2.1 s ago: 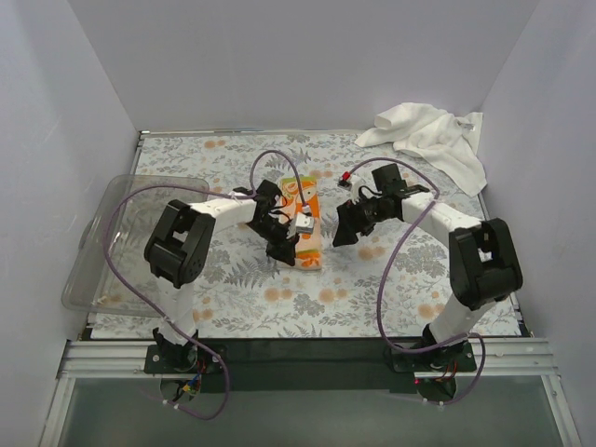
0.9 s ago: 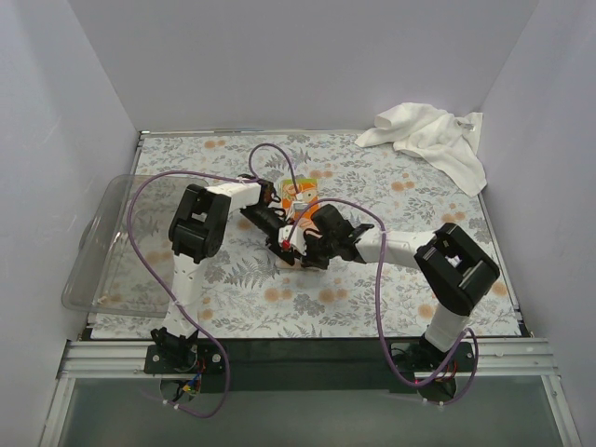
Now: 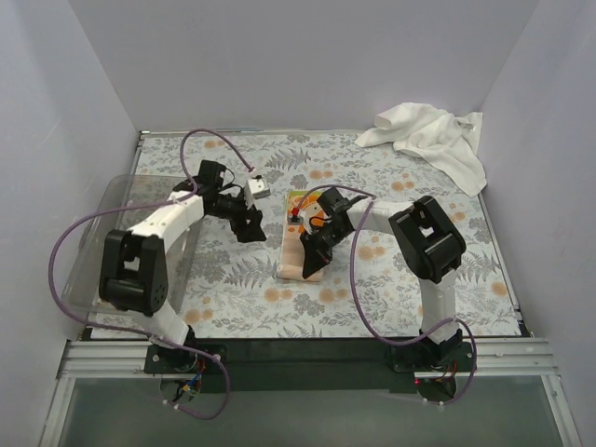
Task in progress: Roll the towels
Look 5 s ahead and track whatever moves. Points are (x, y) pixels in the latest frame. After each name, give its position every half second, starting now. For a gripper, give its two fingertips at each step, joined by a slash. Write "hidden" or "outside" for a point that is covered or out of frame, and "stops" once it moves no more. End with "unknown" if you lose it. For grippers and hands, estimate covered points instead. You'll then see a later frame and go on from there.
robot's left gripper: (262, 221)/(268, 239) (286, 259)/(281, 284) (302, 265)/(295, 282) (299, 274)/(297, 279) (303, 270)/(302, 275) (302, 266)/(301, 268) (298, 266)/(297, 268) (296, 267)/(296, 269) (286, 250)/(285, 260) (256, 222)/(259, 247) (286, 260)/(279, 288)
robot's right gripper: (303, 275)/(303, 275) (302, 274)/(302, 274) (302, 274)/(302, 274) (305, 270)/(307, 272) (332, 228)/(342, 221) (330, 253)/(339, 232) (307, 269)/(309, 245) (302, 269)/(302, 263) (302, 270)/(302, 268) (303, 279)/(304, 277) (300, 279)/(301, 279)

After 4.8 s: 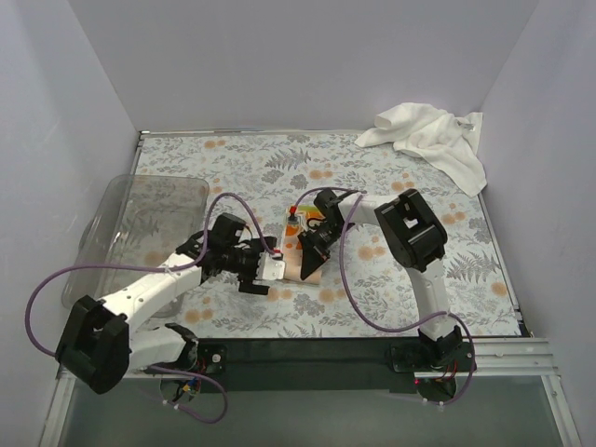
orange patterned towel: (303, 245) (303, 245) (303, 246) (304, 246) (302, 244) (300, 244) (296, 245) (298, 253) (301, 257) stops
robot's left gripper: (275, 255)/(271, 285) (294, 267)/(289, 285) (297, 274)/(296, 278) (299, 272)/(298, 276) (298, 268)/(298, 269) (296, 269)/(296, 270) (294, 270)/(294, 271) (277, 245)/(278, 253) (268, 242)/(268, 264) (295, 267)/(287, 290) (299, 274)/(297, 280)
robot's right gripper: (301, 278)/(302, 278) (301, 279)/(301, 279) (304, 272)/(307, 274) (330, 240)/(341, 234) (326, 262)/(336, 242) (311, 275)/(312, 251) (307, 269)/(307, 266) (307, 276)/(307, 274) (307, 281)/(307, 280) stops

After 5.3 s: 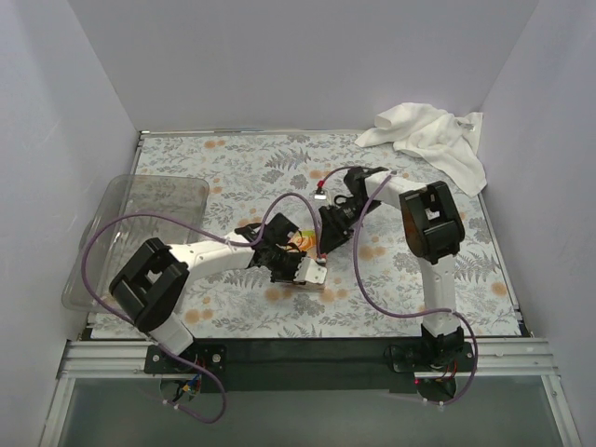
orange patterned towel: (303, 260) (302, 261) (299, 257) (297, 259) (301, 263) (304, 266) (305, 269) (306, 272) (308, 274) (307, 273) (304, 267)
robot's left gripper: (300, 278)/(298, 285) (296, 271)/(296, 275) (297, 270)/(297, 271) (296, 269)/(296, 271) (277, 237)/(278, 246) (274, 232)/(274, 255) (296, 259)/(290, 281) (301, 272)/(298, 278) (302, 278)/(300, 285) (300, 272)/(300, 275) (297, 269)/(297, 270)
robot's right gripper: (319, 253)/(325, 251) (339, 244)/(348, 231) (311, 276)/(313, 252) (307, 272)/(306, 269) (313, 280)/(313, 278) (311, 280)/(312, 279) (311, 283)/(311, 283) (311, 283)/(311, 283) (328, 256)/(332, 252) (346, 243)/(353, 231) (316, 273)/(318, 253)

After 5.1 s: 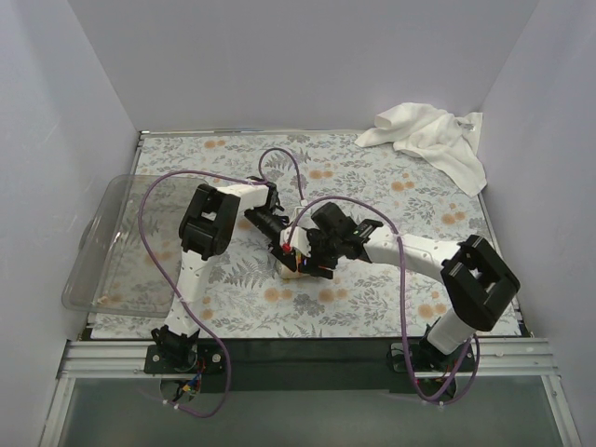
orange patterned towel: (304, 266) (304, 267) (304, 269) (304, 271) (304, 275) (297, 260) (285, 234) (273, 208) (241, 208) (203, 213) (181, 219)
robot's left gripper: (296, 269)/(296, 270) (294, 268)/(294, 270) (265, 227)/(267, 238) (275, 245)/(271, 272) (302, 260)/(294, 284) (307, 269)/(301, 282) (303, 276)/(300, 285) (280, 232)/(282, 239) (188, 178)/(196, 181) (166, 217)/(175, 217) (178, 222)/(186, 222)
robot's right gripper: (312, 273)/(313, 253) (307, 268)/(307, 266) (310, 272)/(310, 271) (309, 275)/(309, 275) (308, 280)/(308, 280) (308, 279)/(308, 280) (316, 274)/(319, 277) (343, 251)/(351, 249) (347, 249)/(356, 247) (350, 248)/(360, 245) (352, 249)/(363, 245)

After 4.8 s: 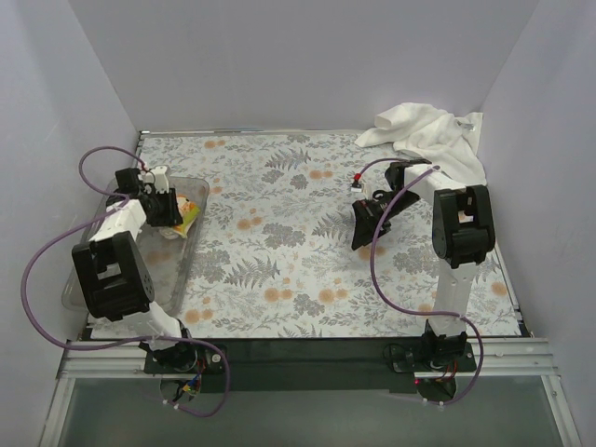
large white towel: (431, 142) (431, 142) (431, 142) (431, 142) (431, 142) (431, 142) (421, 170) (399, 227) (395, 244) stops
robot's left gripper: (174, 220)/(182, 220) (181, 225)/(189, 224) (177, 227)/(193, 226) (159, 197)/(188, 200) (185, 152)/(215, 172) (185, 152)/(214, 171) (188, 156)/(217, 176) (227, 171)/(249, 193) (279, 193)/(293, 215) (299, 205)/(311, 223) (312, 222)/(313, 223)
robot's right gripper: (352, 248)/(363, 245) (352, 249)/(363, 246) (352, 249)/(363, 246) (359, 242)/(371, 237) (397, 158)/(420, 148) (419, 164)/(442, 153) (417, 169)/(419, 168) (379, 277)/(379, 276) (407, 230)/(416, 219) (428, 212)/(442, 208) (431, 215)/(433, 215)

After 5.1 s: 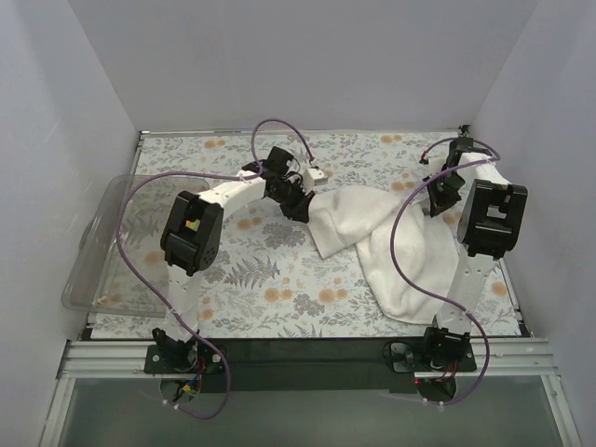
large white towel: (394, 247) (379, 243) (382, 243) (382, 243) (382, 243) (382, 240) (382, 234) (363, 184) (360, 143) (359, 152) (351, 190)
robot's left gripper: (307, 219)/(308, 221) (234, 229)/(235, 232) (246, 244)/(243, 260) (248, 241)/(248, 255) (233, 268)/(235, 278) (237, 276)/(238, 281) (232, 216)/(233, 219) (214, 155)/(216, 157) (184, 88)/(187, 90) (166, 94)/(170, 97) (220, 133)/(222, 134)
robot's right gripper: (433, 215)/(434, 215) (451, 209)/(452, 209) (463, 199)/(464, 199) (457, 206)/(459, 205) (455, 204)/(456, 203) (454, 204)/(455, 203) (460, 180)/(462, 179) (474, 148)/(475, 147) (522, 99)/(524, 98) (548, 117)/(551, 117) (485, 157)/(490, 156)

